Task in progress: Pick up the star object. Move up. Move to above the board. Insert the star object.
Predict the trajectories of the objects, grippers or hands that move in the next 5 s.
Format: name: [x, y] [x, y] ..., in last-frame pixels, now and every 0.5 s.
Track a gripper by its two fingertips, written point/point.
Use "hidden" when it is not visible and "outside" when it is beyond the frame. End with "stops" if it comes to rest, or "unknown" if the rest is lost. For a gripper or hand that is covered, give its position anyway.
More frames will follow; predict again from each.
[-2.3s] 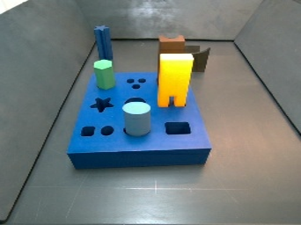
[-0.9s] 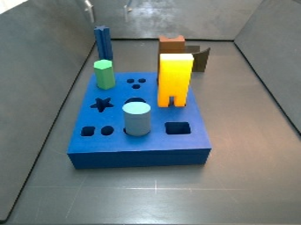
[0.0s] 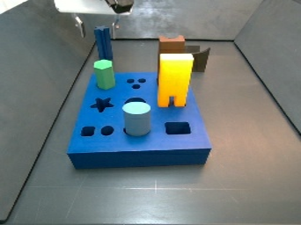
blue star peg: [104, 45] [100, 44] [98, 43] [97, 43] [95, 34] [93, 21] [90, 10] [87, 1] hidden hidden hidden
gripper: [113, 38]/[87, 37] [106, 40]/[94, 40] [105, 39]/[92, 39] [104, 40]/[91, 39] [103, 28]/[90, 28] [101, 16]/[87, 16] outside outside outside outside outside

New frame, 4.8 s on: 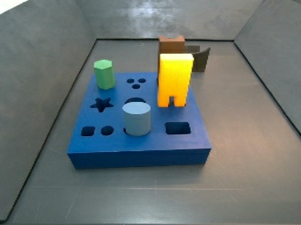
blue star peg: hidden hidden [143, 3] [129, 23] [104, 64] [97, 77] [94, 82] [96, 86] [100, 93] [99, 97] [94, 101]
light blue oval peg: [137, 119] [137, 119] [137, 119] [137, 119] [137, 119] [137, 119] [137, 119] [137, 119] [137, 119] [135, 120] [132, 123]
gripper: outside outside outside [145, 14]/[120, 11] [119, 59]/[97, 57] [108, 76]/[88, 73] [107, 79]/[88, 76] [109, 79]/[90, 76] [113, 90]/[95, 86] [112, 95]/[94, 91] [107, 101]/[90, 97]

